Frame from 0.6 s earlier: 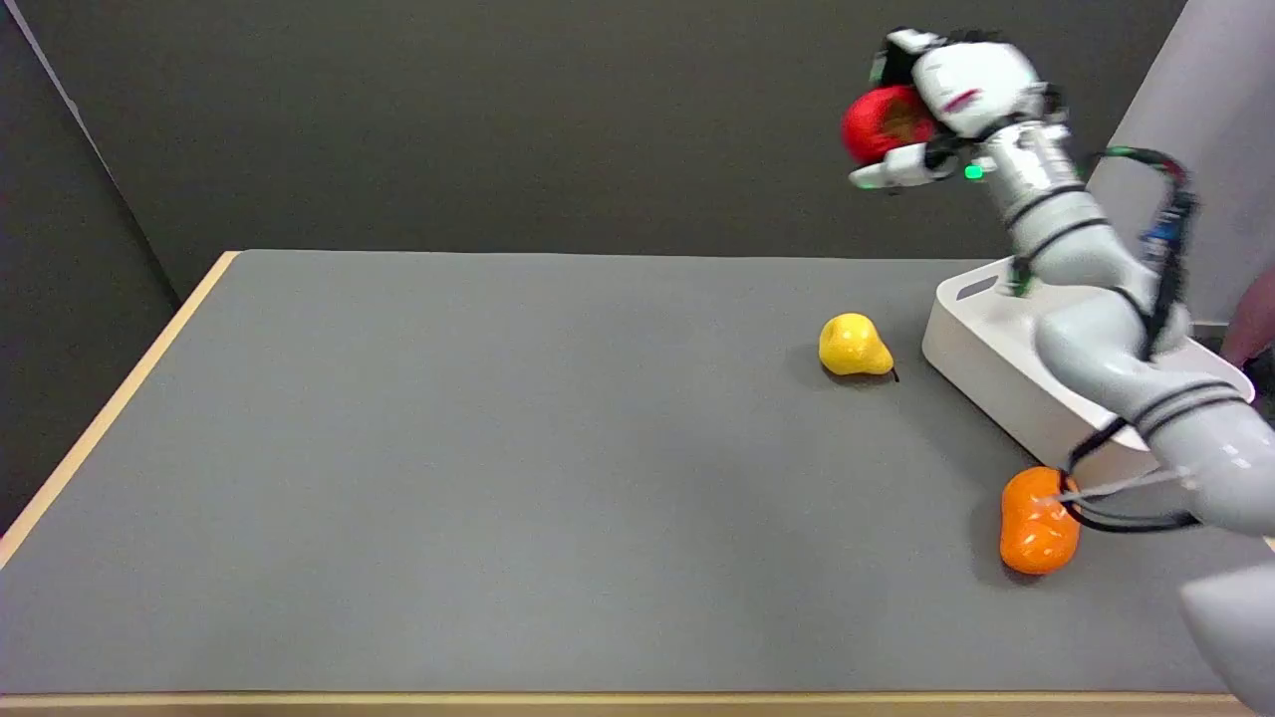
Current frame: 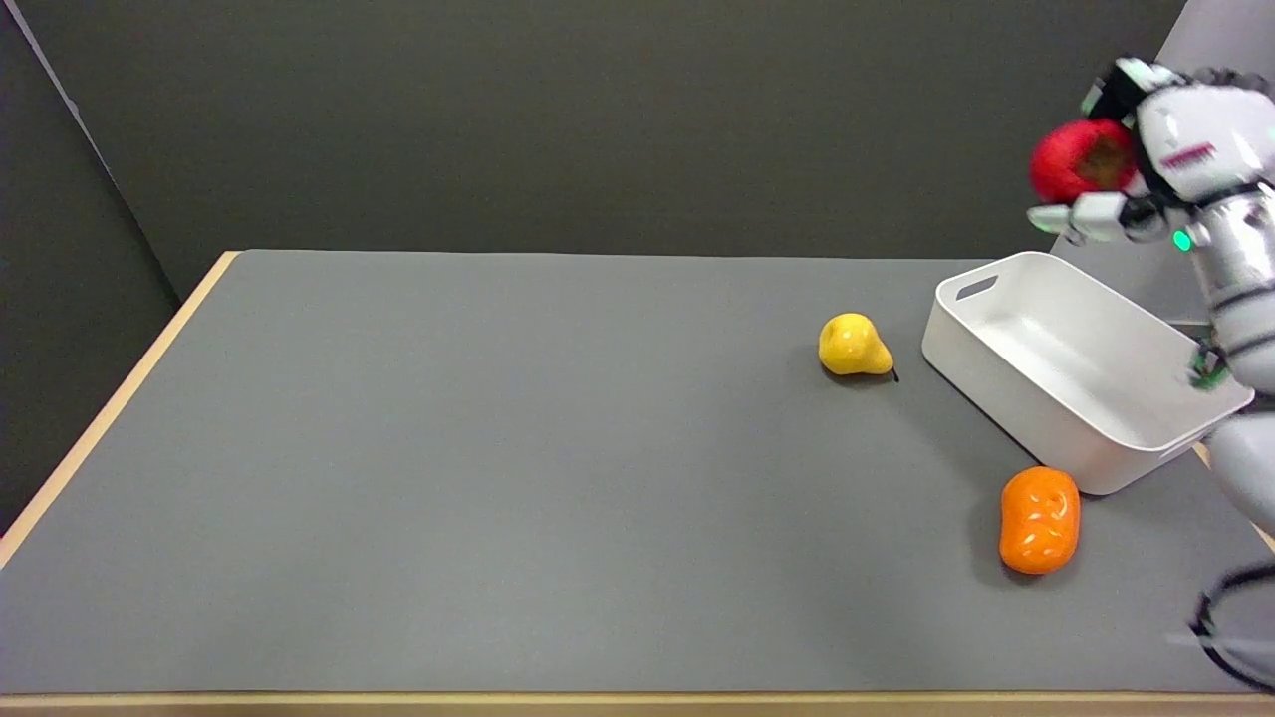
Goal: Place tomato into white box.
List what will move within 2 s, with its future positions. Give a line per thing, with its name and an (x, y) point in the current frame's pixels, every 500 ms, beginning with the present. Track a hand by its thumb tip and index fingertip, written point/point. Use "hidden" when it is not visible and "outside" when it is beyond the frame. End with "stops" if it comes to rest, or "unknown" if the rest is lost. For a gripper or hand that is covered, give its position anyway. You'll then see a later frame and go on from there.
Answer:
red tomato: (1082, 165) (1142, 266) (1109, 294) (1067, 346) (1049, 396)
white five-fingered robot hand: (1034, 217)/(1088, 106) (1094, 311)/(1149, 216) (1066, 326)/(1104, 248) (1034, 288)/(1072, 212) (1009, 223)/(1054, 133)

